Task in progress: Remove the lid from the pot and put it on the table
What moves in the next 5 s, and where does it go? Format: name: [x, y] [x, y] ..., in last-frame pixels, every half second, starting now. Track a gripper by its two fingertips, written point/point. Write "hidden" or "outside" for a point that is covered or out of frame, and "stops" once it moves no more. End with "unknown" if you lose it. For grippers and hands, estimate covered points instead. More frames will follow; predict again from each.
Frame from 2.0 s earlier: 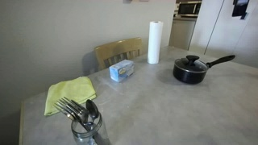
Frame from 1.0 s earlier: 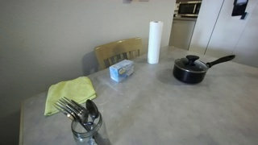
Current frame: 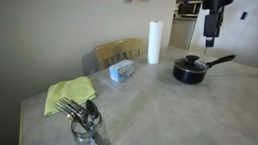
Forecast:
gripper: [214, 37]/[209, 46] [212, 39]/[206, 48] [204, 49]/[199, 54] [200, 49]/[198, 55] [190, 49]/[195, 54] [188, 54]/[193, 58] [187, 55]/[192, 60] [187, 56]/[191, 60] [193, 54]/[195, 57] [195, 53]/[197, 55] [197, 55]/[201, 59]

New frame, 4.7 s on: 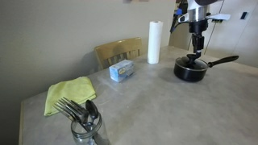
glass lid with black knob: [192, 63] [192, 63] [191, 64] [188, 63] [187, 59] [185, 63] [182, 72] [180, 86] [177, 96] [177, 102] [178, 101]
gripper: [196, 53]/[199, 57] [197, 57]/[201, 61] [197, 60]/[198, 62] [193, 58]/[195, 61] [191, 53]/[192, 55] [189, 54]/[190, 56] [186, 64]/[188, 67] [184, 79]/[184, 83] [184, 93]/[183, 98] [184, 96]/[183, 101] [185, 94]/[185, 99]

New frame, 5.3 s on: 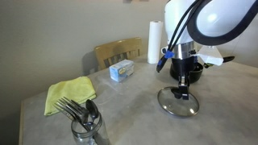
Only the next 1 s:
gripper: [186, 94]/[186, 99] [186, 89]/[186, 100] [188, 73]/[187, 86]

